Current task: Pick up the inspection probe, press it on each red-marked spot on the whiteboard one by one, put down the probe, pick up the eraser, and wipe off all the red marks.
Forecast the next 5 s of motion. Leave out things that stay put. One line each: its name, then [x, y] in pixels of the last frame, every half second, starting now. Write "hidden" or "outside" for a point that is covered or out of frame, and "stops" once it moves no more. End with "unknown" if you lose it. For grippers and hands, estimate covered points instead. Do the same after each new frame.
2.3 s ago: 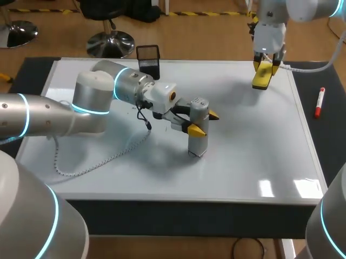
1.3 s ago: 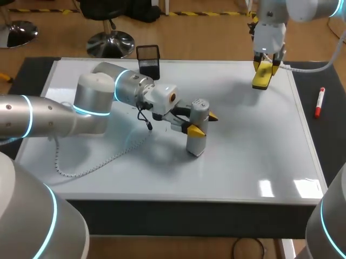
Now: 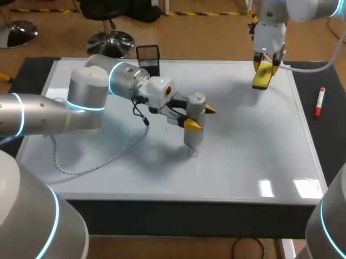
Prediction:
grey cylindrical inspection probe: [195, 120] [175, 102] [150, 88] [134, 80] [124, 74] stops
yellow whiteboard eraser: [263, 76] [263, 76] [263, 76] [263, 76] [263, 76] [263, 76] [250, 85] [231, 103] [221, 115] [213, 124] [205, 132]
robot's left gripper: [206, 117] [188, 98] [159, 83] [139, 70] [132, 68] stops
robot's right gripper: [266, 71] [266, 71] [266, 71] [266, 71] [266, 71] [266, 71] [253, 79] [231, 96] [207, 125] [205, 122] [205, 123]

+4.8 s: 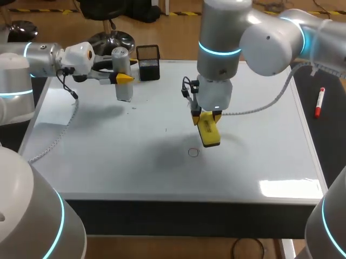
yellow whiteboard eraser: [208, 129] [199, 137] [192, 145] [189, 151] [200, 152] [198, 157] [194, 163] [189, 170] [198, 168] [210, 168] [206, 159]
robot's right gripper: [206, 122] [197, 128] [187, 141] [184, 144] [196, 145] [207, 146] [189, 155] [185, 161] [194, 159] [206, 159] [207, 150]

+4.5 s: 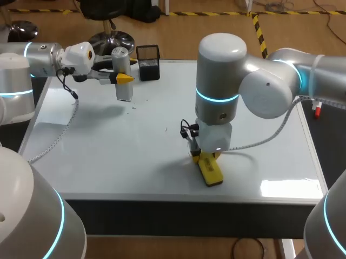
yellow whiteboard eraser: [210, 168] [206, 159] [199, 153] [192, 154] [198, 157] [209, 154] [220, 144] [231, 134] [238, 126] [240, 125] [234, 113]
robot's right gripper: [206, 159] [207, 150] [195, 143] [187, 146] [194, 149] [207, 151] [212, 151] [226, 129] [238, 118] [238, 117] [238, 108]

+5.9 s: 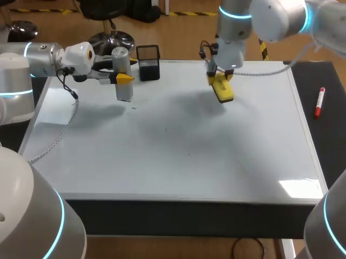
yellow whiteboard eraser: [222, 87] [214, 82] [206, 76] [200, 73] [196, 71] [191, 70] [188, 70] stops
robot's right gripper: [220, 82] [204, 70] [201, 68] [197, 65] [192, 66] [191, 64] [188, 63] [187, 64] [186, 63] [199, 53] [208, 46]

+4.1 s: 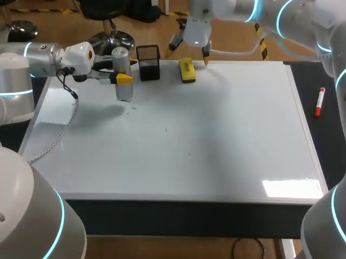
grey cylindrical inspection probe: [122, 74] [122, 74] [122, 74] [122, 74] [122, 74] [122, 74] [122, 74] [122, 74] [126, 60] [128, 39] [136, 26]
robot's left gripper: [131, 68] [131, 68] [131, 68] [131, 68] [131, 68] [131, 68] [131, 68] [131, 68] [134, 55] [136, 32] [144, 19]
robot's right gripper: [187, 61] [201, 52] [210, 44] [218, 33] [227, 33] [231, 33] stops

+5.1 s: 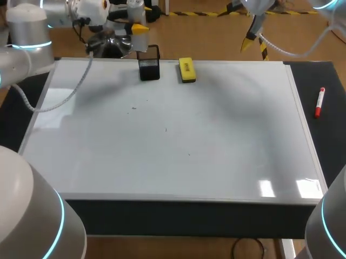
grey cylindrical inspection probe: [138, 24] [142, 25] [146, 26] [148, 28] [147, 34] [148, 40] [148, 44] [148, 46] [149, 49] stops
robot's left gripper: [147, 18] [154, 18] [156, 20] [156, 21] [154, 27] [156, 32] [156, 36] [155, 38] [156, 39] [156, 39] [145, 36]

